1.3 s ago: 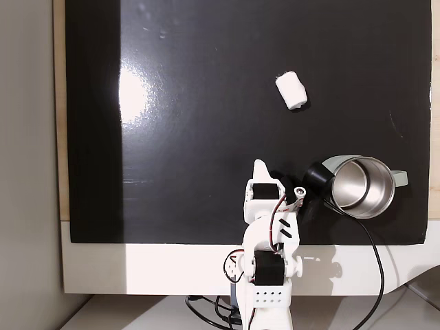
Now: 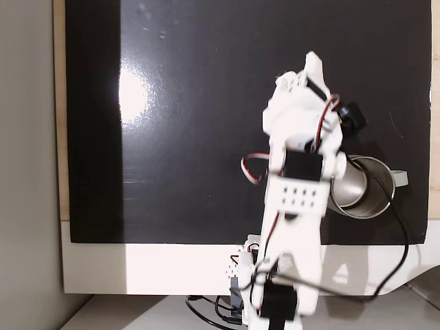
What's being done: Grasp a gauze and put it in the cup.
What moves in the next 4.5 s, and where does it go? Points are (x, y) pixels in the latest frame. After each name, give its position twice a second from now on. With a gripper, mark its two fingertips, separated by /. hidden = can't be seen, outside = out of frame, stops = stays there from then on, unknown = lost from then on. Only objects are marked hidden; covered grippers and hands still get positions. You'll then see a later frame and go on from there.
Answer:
white gauze roll: (291, 90) hidden hidden hidden (291, 93) (294, 91) (302, 102) (333, 149) (362, 188) (373, 192)
gripper: (285, 76)/(308, 56) (275, 72)/(298, 50) (281, 86)/(302, 65) (280, 92)/(297, 75) (283, 92)/(288, 87) (284, 77)/(290, 72) (296, 94)/(301, 88) (324, 141)/(329, 135) (365, 183)/(369, 177) (368, 191)/(371, 184)

